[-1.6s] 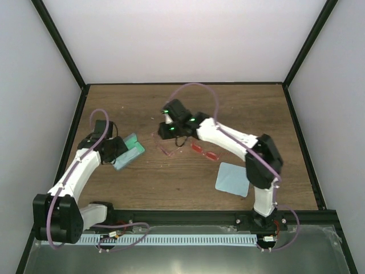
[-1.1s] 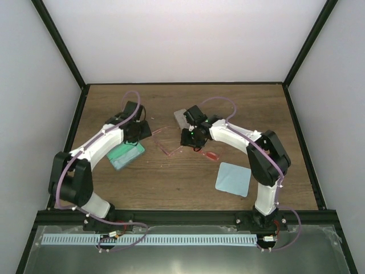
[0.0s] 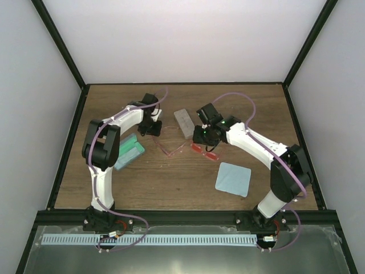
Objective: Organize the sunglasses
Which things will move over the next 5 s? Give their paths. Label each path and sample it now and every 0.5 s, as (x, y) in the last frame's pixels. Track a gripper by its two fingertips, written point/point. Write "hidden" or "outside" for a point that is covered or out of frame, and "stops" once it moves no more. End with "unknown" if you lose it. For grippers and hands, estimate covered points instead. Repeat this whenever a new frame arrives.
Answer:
pink sunglasses with purple lenses: (168, 143) (168, 140) (169, 136) (172, 131) (172, 132) (172, 139) (174, 152) (174, 153) (173, 152) (172, 152) (176, 151)
left gripper: (159, 135)/(153, 135) (156, 137)/(152, 137) (155, 137)/(152, 137) (158, 133)/(154, 134) (159, 135)/(156, 135) (162, 139)/(158, 140) (165, 146)/(162, 149) (167, 141)/(164, 146) (168, 138)/(159, 140) (167, 140)/(158, 141) (169, 145)/(161, 146)
right gripper: (194, 135)/(194, 143) (196, 136)/(196, 144) (195, 135)/(195, 143) (187, 133)/(187, 141) (172, 134)/(174, 142) (169, 136)/(171, 143) (178, 141)/(180, 149) (177, 146)/(181, 153) (178, 151)/(181, 158) (179, 154)/(181, 162) (175, 149)/(177, 156)

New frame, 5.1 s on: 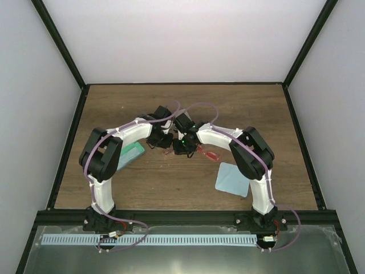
pink sunglasses with purple lenses: (177, 150) (175, 149) (173, 149) (171, 148) (170, 148) (170, 147) (173, 147) (176, 146) stops
left gripper: (171, 147)/(164, 148) (160, 136)/(157, 142) (149, 124)/(150, 135) (138, 113)/(143, 129) (138, 115)/(142, 130) (138, 117)/(142, 132) (149, 132)/(152, 144) (160, 136)/(163, 146) (153, 132)/(157, 142) (132, 133)/(137, 142) (126, 135)/(132, 145)
right gripper: (173, 148)/(176, 155) (168, 145)/(171, 154) (162, 143)/(166, 153) (157, 140)/(160, 152) (157, 145)/(162, 156) (159, 146)/(163, 156) (168, 136)/(171, 144) (176, 131)/(179, 139) (175, 136)/(179, 144) (172, 142)/(176, 149) (168, 140)/(172, 147)

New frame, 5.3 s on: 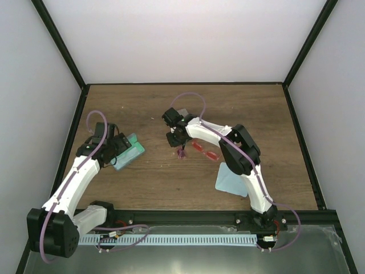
pink sunglasses with purple lenses: (177, 147) (177, 147) (177, 147) (178, 147) (178, 147) (174, 146) (167, 145) (163, 153) (158, 160) (160, 160) (161, 161)
teal glasses case: (125, 152) (125, 152) (126, 153) (127, 153) (130, 156) (138, 161) (147, 163) stops
left gripper: (125, 136)/(131, 146) (115, 139)/(122, 149) (115, 139)/(120, 148) (114, 139)/(119, 147) (117, 141)/(122, 149) (124, 149)/(128, 157) (131, 150)/(137, 158) (130, 154)/(135, 162) (128, 158)/(133, 166) (131, 172)/(135, 180) (135, 173)/(138, 181)
right gripper: (169, 140)/(173, 147) (170, 142)/(173, 146) (170, 142)/(174, 146) (171, 142)/(174, 146) (171, 143)/(174, 147) (168, 141)/(172, 145) (163, 139)/(166, 143) (158, 145)/(162, 149) (154, 151)/(158, 155) (156, 152)/(160, 156) (157, 153)/(161, 157)

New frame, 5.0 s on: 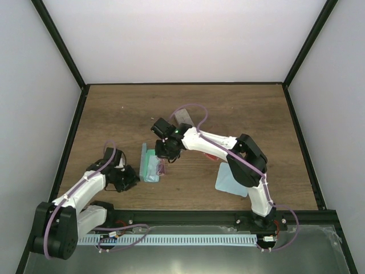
teal glasses case: (149, 164) (151, 163) (152, 163) (152, 163) (152, 163) (152, 163) (152, 163) (152, 163) (153, 163) (157, 163) (158, 163)
left gripper: (136, 174)/(139, 181) (138, 174)/(140, 180) (139, 174)/(141, 180) (138, 175)/(140, 181) (138, 175)/(140, 182) (138, 175)/(140, 181) (138, 174)/(141, 180) (139, 174)/(141, 180) (141, 156)/(142, 163) (146, 158)/(146, 165) (150, 157)/(148, 164)
right gripper: (157, 154)/(161, 157) (155, 154)/(159, 157) (153, 155)/(157, 158) (150, 156)/(154, 159) (149, 158)/(153, 160) (149, 157)/(154, 160) (149, 156)/(154, 160) (152, 153)/(155, 159) (165, 150)/(166, 157) (165, 153)/(166, 159) (166, 154)/(166, 159)

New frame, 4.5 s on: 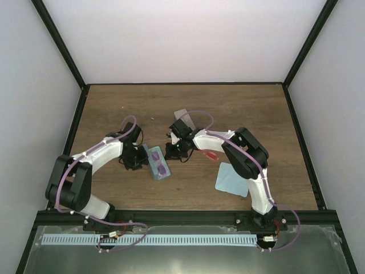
teal glasses case: (157, 163) (159, 163) (159, 164) (160, 166) (160, 168) (160, 168) (160, 166) (156, 147) (155, 136) stops
left gripper: (147, 158)/(146, 165) (150, 157)/(148, 163) (155, 154)/(152, 160) (161, 148)/(157, 154) (167, 143)/(161, 148) (127, 128)/(135, 139) (124, 131)/(132, 142) (122, 134)/(130, 145) stops
right gripper: (165, 154)/(166, 159) (166, 154)/(166, 159) (166, 153)/(167, 159) (168, 152)/(169, 158) (169, 150)/(171, 157) (149, 162)/(158, 174) (150, 164)/(159, 174) (145, 147)/(160, 150) (147, 131)/(162, 131) (176, 125)/(190, 121) (180, 128)/(193, 123)

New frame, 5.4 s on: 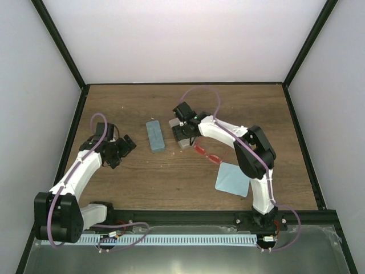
grey glasses case: (180, 133) (182, 161) (182, 164) (181, 165) (178, 165) (178, 166) (178, 166) (178, 166) (180, 166) stops
left gripper: (127, 135)/(136, 146) (137, 133)/(145, 144) (157, 137)/(160, 148) (167, 155)/(162, 161) (173, 152)/(167, 156) (187, 148)/(183, 158) (186, 141)/(185, 154) (173, 148)/(172, 160) (172, 162)/(171, 172) (162, 151)/(164, 160) (150, 144)/(152, 154)
right gripper: (175, 138)/(188, 132) (176, 165)/(189, 160) (177, 155)/(181, 166) (190, 160)/(194, 171) (187, 161)/(191, 171) (197, 156)/(200, 165) (201, 151)/(204, 160) (192, 144)/(195, 153) (184, 142)/(185, 151) (176, 154)/(187, 157) (171, 164)/(192, 160)

